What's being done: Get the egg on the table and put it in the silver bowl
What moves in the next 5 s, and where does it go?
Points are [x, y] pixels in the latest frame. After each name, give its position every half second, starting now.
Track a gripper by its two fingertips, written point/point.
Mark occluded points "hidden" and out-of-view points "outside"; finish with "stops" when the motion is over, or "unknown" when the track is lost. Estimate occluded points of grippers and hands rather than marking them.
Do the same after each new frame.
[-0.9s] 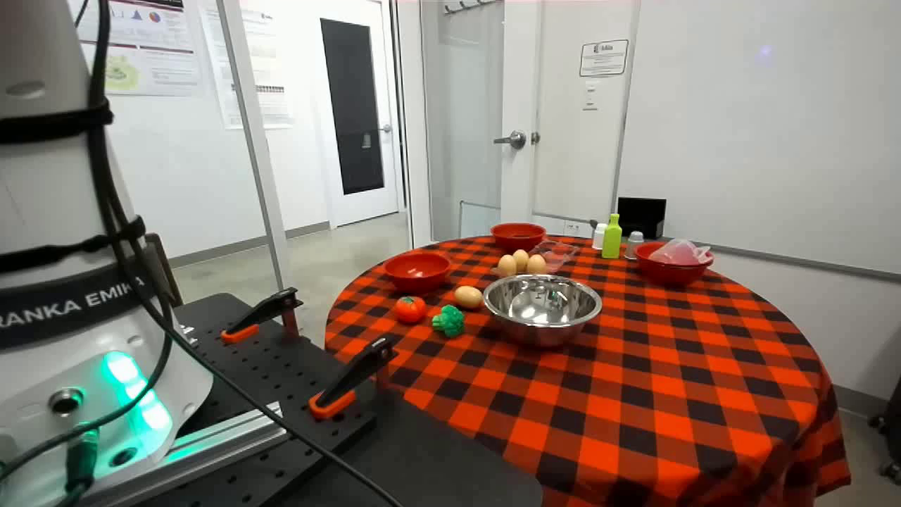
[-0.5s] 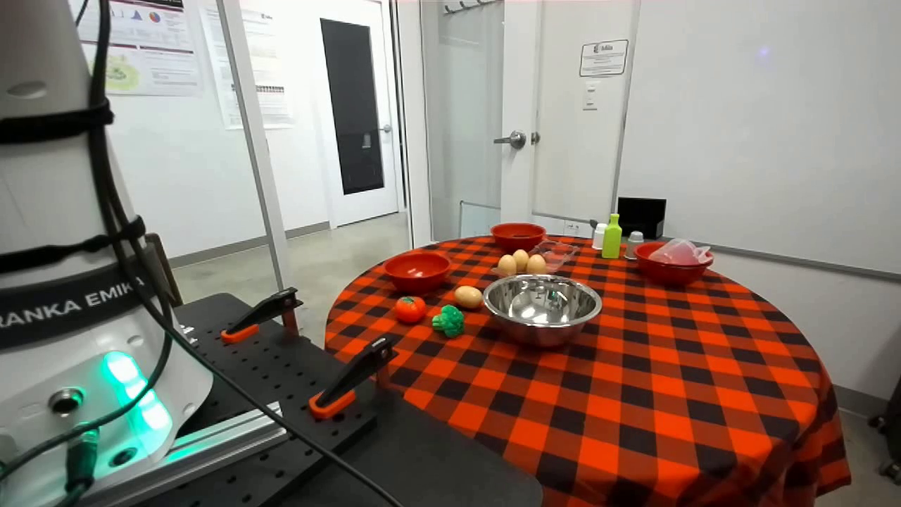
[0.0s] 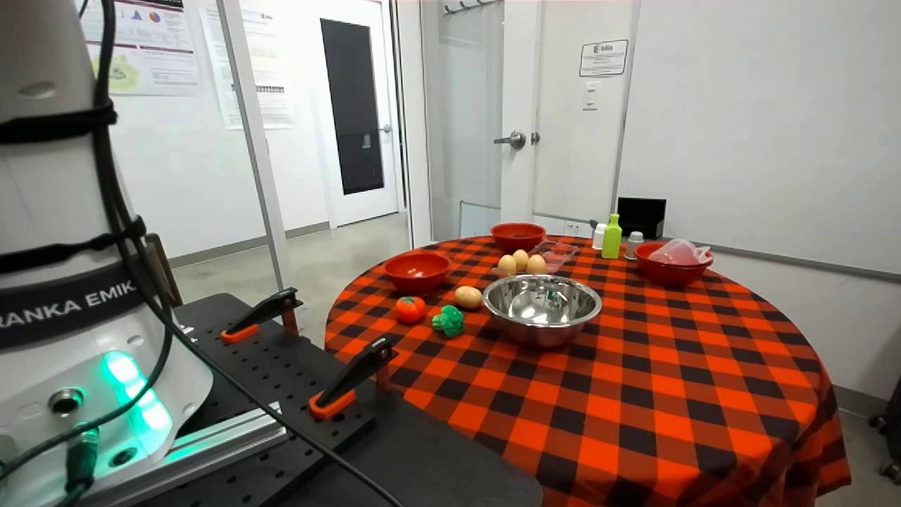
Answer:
gripper: outside [555, 35]/[497, 48] [504, 112]/[460, 116] [470, 163]/[433, 167] [463, 175]/[428, 178] [470, 186]/[432, 188] [457, 217]/[423, 220] [451, 243]/[421, 248] [460, 263]/[431, 269] [471, 277]/[442, 284] [474, 290]/[446, 297]

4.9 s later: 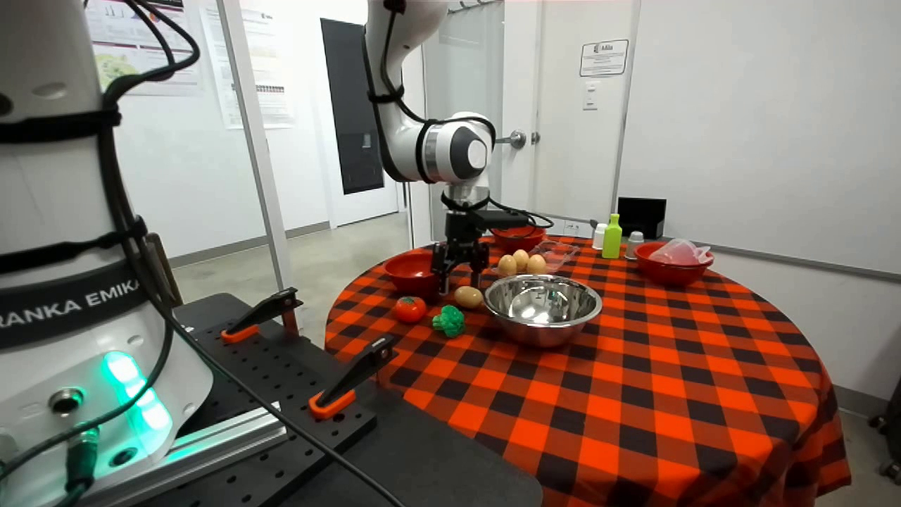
tan egg: [467, 297] [467, 297] [470, 297] [469, 286] [473, 263] [494, 254] [527, 270] [532, 295] [528, 309] [528, 318] [525, 319]
gripper: [474, 289]/[446, 295] [478, 299]/[451, 305] [477, 302]/[462, 305] [476, 295]/[462, 298] [471, 266]/[455, 269] [501, 257]/[482, 260] [534, 277]/[513, 279] [540, 302]/[519, 302] [540, 315]/[518, 314] [542, 319]/[512, 318] [547, 312]/[512, 312]

